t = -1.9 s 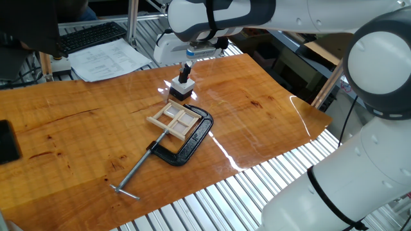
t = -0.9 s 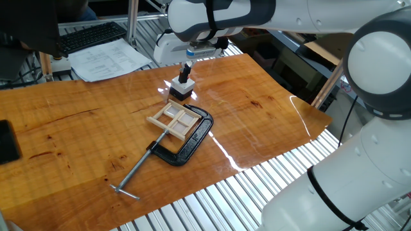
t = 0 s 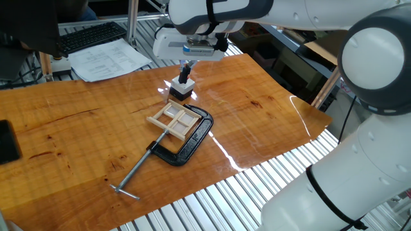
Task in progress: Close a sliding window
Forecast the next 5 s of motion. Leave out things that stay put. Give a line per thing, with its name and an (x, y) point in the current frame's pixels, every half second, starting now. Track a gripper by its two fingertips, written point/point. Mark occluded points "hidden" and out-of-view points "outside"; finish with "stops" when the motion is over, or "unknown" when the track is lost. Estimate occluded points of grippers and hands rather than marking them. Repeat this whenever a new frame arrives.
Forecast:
gripper: (182, 83)/(182, 83) (186, 82)/(186, 82) (183, 80)/(183, 80) (181, 76)/(181, 76) (181, 76)/(181, 76) (181, 75)/(181, 75) (181, 75)/(181, 75) (181, 78)/(181, 78) (177, 86)/(177, 86) (175, 93)/(175, 93) (174, 98)/(174, 98)

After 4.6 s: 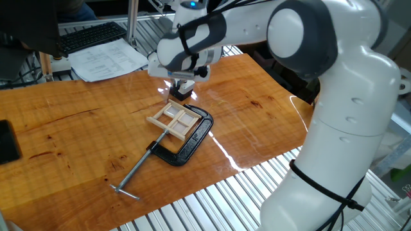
gripper: (174, 97)/(174, 97) (173, 101)/(173, 101) (172, 104)/(172, 104) (172, 106)/(172, 106) (172, 108)/(172, 108) (172, 109)/(172, 109) (172, 110)/(172, 110) (173, 111)/(173, 111) stops

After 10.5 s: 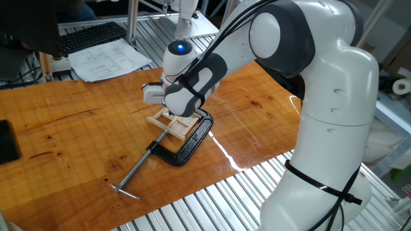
gripper: (171, 115)/(171, 115) (172, 114)/(172, 114) (171, 114)/(171, 114) (171, 114)/(171, 114) (170, 116)/(170, 116) (169, 118)/(169, 118) (169, 118)/(169, 118) (167, 121)/(167, 121) stops

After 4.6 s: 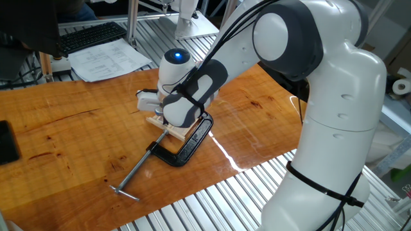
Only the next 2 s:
gripper: (166, 124)/(166, 124) (165, 123)/(165, 123) (168, 114)/(168, 114) (170, 111)/(170, 111) (175, 100)/(175, 100)

